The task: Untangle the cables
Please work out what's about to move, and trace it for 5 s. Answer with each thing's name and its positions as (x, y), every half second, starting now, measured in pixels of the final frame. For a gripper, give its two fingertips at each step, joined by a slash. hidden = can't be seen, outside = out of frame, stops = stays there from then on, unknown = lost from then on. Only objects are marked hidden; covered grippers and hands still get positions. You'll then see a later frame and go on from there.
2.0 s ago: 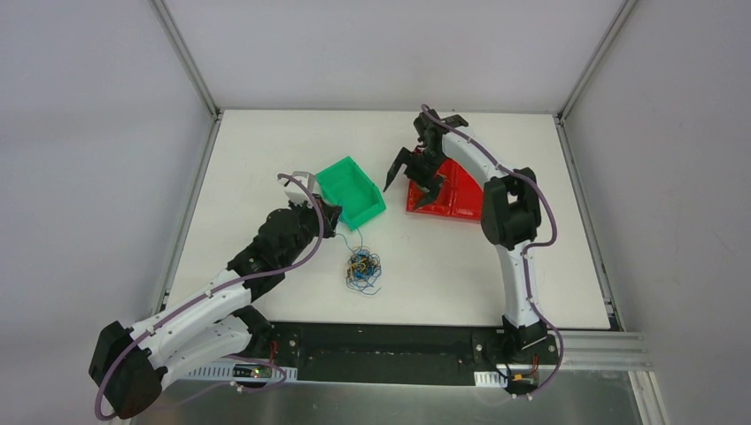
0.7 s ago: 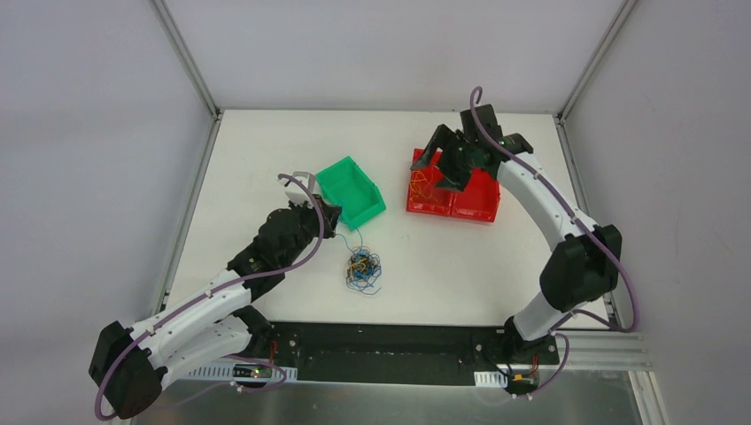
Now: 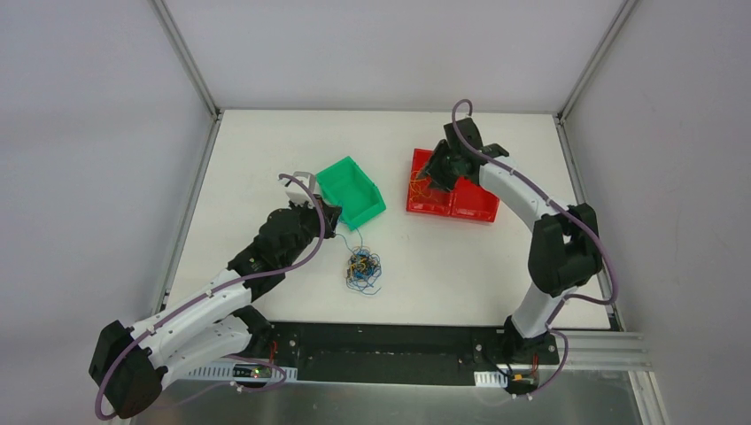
blue cable: (361, 261) (361, 261) (361, 261) (362, 261) (363, 261) (367, 262) (369, 261) (378, 249) (412, 202) (446, 159) (493, 150)
robot's left gripper: (340, 205)/(341, 205) (340, 205)/(341, 205) (340, 205)/(341, 206) (341, 206)/(342, 206) (358, 211)/(359, 211) (383, 227)/(383, 228) (384, 226)/(384, 227) (360, 200)/(377, 217) (331, 201)/(361, 205) (339, 201)/(368, 209) (333, 197)/(363, 203)
robot's right gripper: (419, 177)/(429, 184) (439, 167)/(439, 167) (438, 183)/(442, 184) (441, 149)/(464, 162) (389, 224)/(413, 214) (373, 269)/(386, 242) (372, 267)/(373, 265) (383, 243)/(383, 243) (421, 184)/(421, 184) (449, 143)/(449, 143) (503, 146)/(503, 146)

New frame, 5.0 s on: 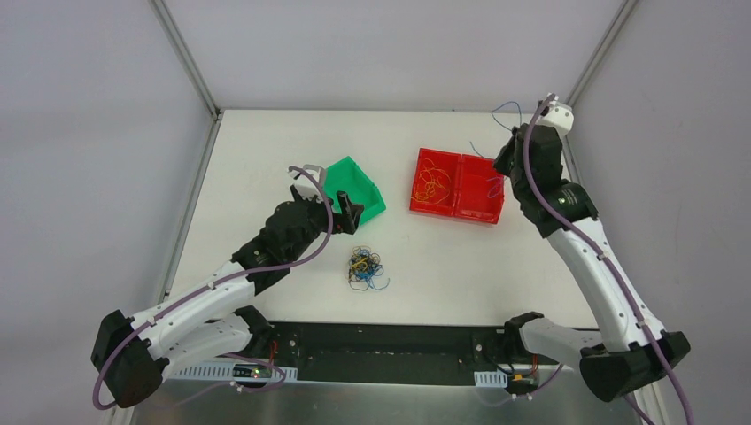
blue cable: (498, 149) (486, 174) (480, 183) stops
blue cable: (372, 274) (372, 274) (372, 274) (372, 274) (372, 274) (373, 275) (369, 259) (371, 260) (368, 250) (436, 207) (483, 204)
blue cable: (365, 268) (365, 268) (365, 268) (365, 268) (365, 268) (366, 269) (364, 249) (368, 246) (361, 237) (324, 223) (284, 221)
yellow cable: (361, 264) (361, 264) (361, 264) (361, 264) (362, 265) (362, 265) (362, 244) (365, 241) (358, 231) (320, 217) (279, 217)
black cable: (364, 264) (364, 264) (364, 264) (364, 264) (364, 265) (365, 266) (364, 245) (368, 243) (361, 234) (323, 220) (284, 218)
black cable: (360, 267) (360, 267) (360, 267) (360, 267) (360, 267) (360, 269) (360, 247) (364, 244) (357, 235) (320, 220) (279, 218)
robot's left gripper: (333, 197)/(363, 203) (329, 197)/(359, 203) (330, 197)/(360, 202) (329, 198)/(359, 204) (335, 208)/(366, 214) (349, 252)/(370, 263) (359, 252)/(360, 253) (359, 250)/(360, 250) (352, 241)/(353, 242) (311, 225)/(312, 225) (275, 224)/(277, 224)
robot's right gripper: (505, 148)/(505, 148) (498, 175)/(498, 175) (480, 193)/(480, 193) (474, 187)/(486, 192) (454, 172)/(477, 181) (423, 216)/(446, 219) (403, 227)/(422, 225) (370, 263)/(382, 251) (381, 244)/(381, 244) (472, 202)/(472, 202) (513, 206)/(513, 206)

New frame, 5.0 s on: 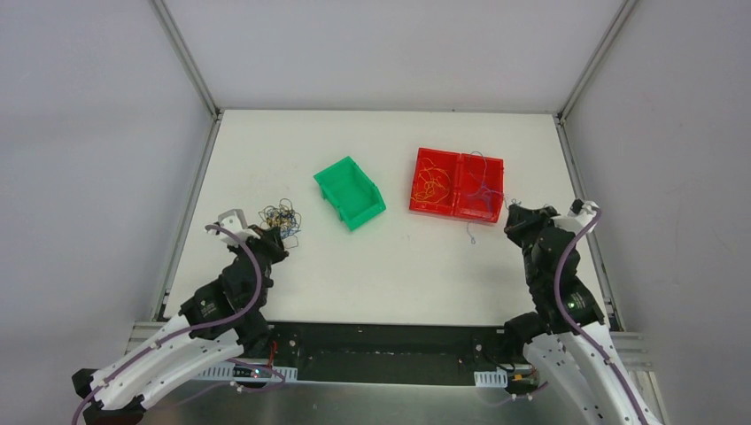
blue cable: (283, 221) (301, 226) (308, 229) (310, 230) (313, 231) (333, 236) (346, 238) (356, 239) (367, 237) (377, 220) (388, 229)
yellow cable: (278, 217) (295, 223) (302, 225) (304, 225) (307, 226) (328, 229) (340, 231) (349, 233) (356, 233) (329, 217) (314, 220)
black cable: (283, 218) (300, 224) (307, 226) (309, 228) (312, 228) (332, 233) (345, 235) (357, 237) (370, 236) (410, 217) (445, 225)
black cable: (278, 218) (296, 224) (304, 226) (305, 228) (308, 229) (328, 234) (341, 237) (351, 240) (358, 242) (328, 231) (321, 236)
robot's left gripper: (275, 224)/(277, 224) (295, 229)/(296, 229) (299, 229)/(300, 228) (300, 229)/(301, 229) (301, 229)/(302, 229) (316, 232)/(317, 233) (343, 241)/(344, 241) (347, 243)/(348, 243) (332, 233)/(333, 234) (276, 227)/(277, 227) (257, 233)/(257, 233)
robot's right gripper: (513, 206)/(513, 206) (507, 180)/(507, 180) (504, 176)/(504, 176) (483, 181)/(483, 181) (482, 200)/(482, 200) (462, 172)/(481, 182) (381, 245)/(393, 236) (374, 253)/(382, 246) (385, 236)/(385, 236) (501, 200)/(501, 200) (556, 219)/(556, 219)

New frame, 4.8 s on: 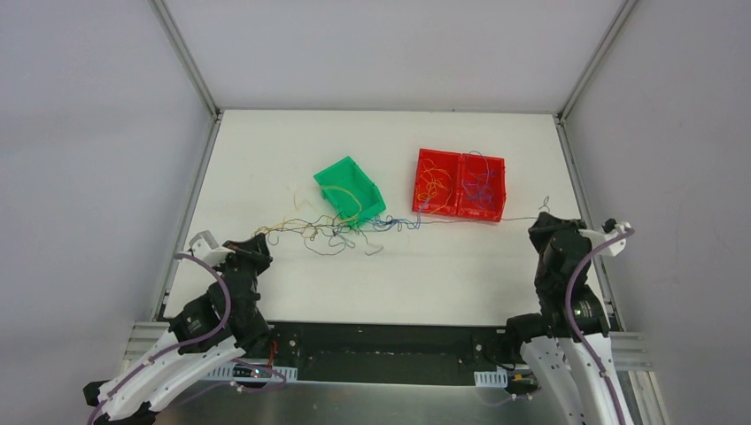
blue cable: (385, 225) (393, 235) (400, 242) (371, 243) (357, 243) (360, 251) (363, 263) (366, 274) (364, 276) (365, 276) (381, 247)
yellow cable: (315, 216) (311, 228) (299, 237) (299, 233) (319, 236) (334, 239) (343, 241) (352, 243) (353, 242) (353, 242) (322, 224)
black cable: (440, 222) (454, 232) (466, 242) (410, 240) (383, 243) (386, 253) (391, 267) (397, 281) (397, 284) (394, 286) (404, 266)
black cable: (319, 234) (320, 241) (308, 246) (304, 244) (320, 247) (333, 250) (342, 253) (351, 257) (353, 257) (354, 254) (328, 233)
robot's left gripper: (258, 232)/(259, 231) (263, 233)/(264, 233) (245, 237)/(245, 236) (260, 234)/(261, 234) (299, 232)/(300, 232) (319, 241)/(320, 242) (327, 233)/(328, 234) (331, 226)/(332, 227) (331, 225)/(332, 225) (329, 223)/(330, 224) (289, 209)/(290, 209)
robot's right gripper: (545, 213)/(545, 213) (553, 216)/(553, 216) (597, 245)/(597, 245) (518, 205)/(531, 219) (467, 200)/(482, 204) (394, 244)/(408, 236) (387, 241)/(402, 235) (384, 252)/(398, 252) (377, 266)/(391, 266) (383, 271)/(384, 272) (405, 240)/(405, 240)

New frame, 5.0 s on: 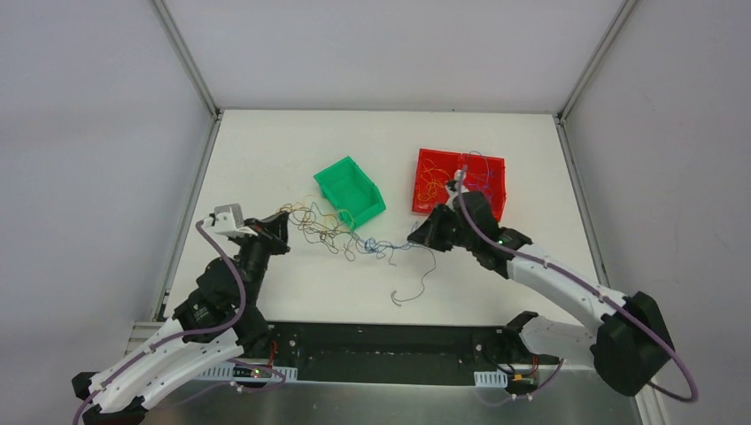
blue cable: (383, 244) (443, 223) (471, 240) (461, 244) (450, 249) (448, 250) hidden hidden hidden hidden (447, 250)
yellow cable: (319, 222) (275, 215) (289, 232) (305, 233) (321, 235) (358, 256) (365, 266) (363, 267) (365, 265) (370, 260) (394, 246)
black cable: (405, 264) (436, 232) (441, 247) (431, 251) (420, 256) (429, 262) (430, 265) (429, 265) (430, 265) (431, 265) (436, 259)
black cable: (325, 231) (285, 222) (281, 229) (300, 232) (320, 236) (357, 263) (366, 274) (366, 273) (368, 271) (367, 269) (353, 277)
robot's left gripper: (284, 209)/(285, 209) (232, 224)/(233, 223) (252, 223)/(253, 222) (281, 224)/(282, 224) (292, 223)/(293, 223) (340, 241)/(341, 242) (351, 249)/(352, 251) (349, 248)/(349, 249) (347, 246)/(348, 247) (345, 236)/(352, 244) (337, 225)/(362, 239)
robot's right gripper: (409, 237)/(409, 237) (499, 217)/(499, 217) (519, 228)/(519, 229) (482, 225)/(494, 233) (415, 233)/(432, 232) (391, 236)/(405, 227) (381, 263)/(389, 253) (379, 268)/(386, 258) (382, 262)/(388, 253) (385, 252)/(385, 252) (415, 223)/(415, 223)

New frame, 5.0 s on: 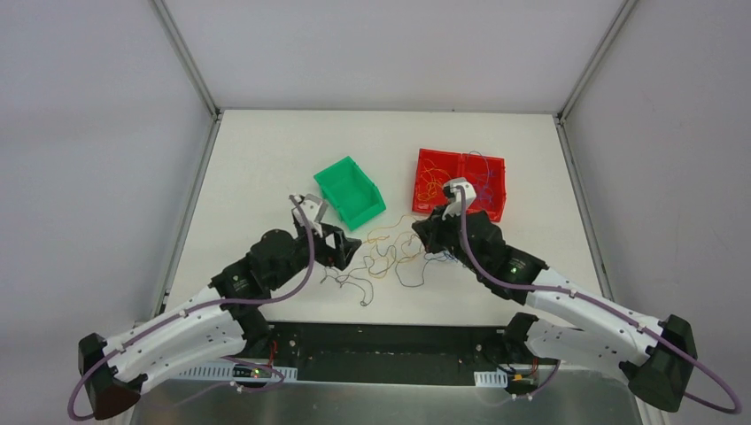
yellow cable: (393, 247) (418, 233) (421, 233) (424, 231) (434, 221) (470, 225) (488, 237) (455, 239) (441, 242) stops
black cable: (435, 259) (439, 256) (439, 256) (441, 256) (449, 254) (462, 251) (463, 251) (452, 254) stops
black cable: (353, 277) (359, 276) (371, 265) (375, 254) (365, 245) (321, 211) (298, 197) (339, 206) (353, 187) (354, 193) (355, 199)
robot's left gripper: (335, 225)/(361, 239) (338, 235)/(369, 251) (351, 253)/(378, 271) (377, 245)/(391, 258) (364, 239)/(365, 240) (297, 215)/(298, 215) (289, 215)/(290, 215) (330, 217)/(331, 218) (342, 190)/(343, 190) (330, 191)/(332, 191) (341, 196)/(342, 196)
robot's right gripper: (414, 223)/(414, 223) (461, 207)/(461, 207) (463, 209)/(463, 209) (461, 210)/(461, 210) (494, 210)/(494, 210) (572, 234)/(572, 234) (556, 229)/(556, 229) (461, 222)/(461, 222) (440, 228)/(440, 228) (444, 224)/(444, 224) (447, 222)/(447, 222)

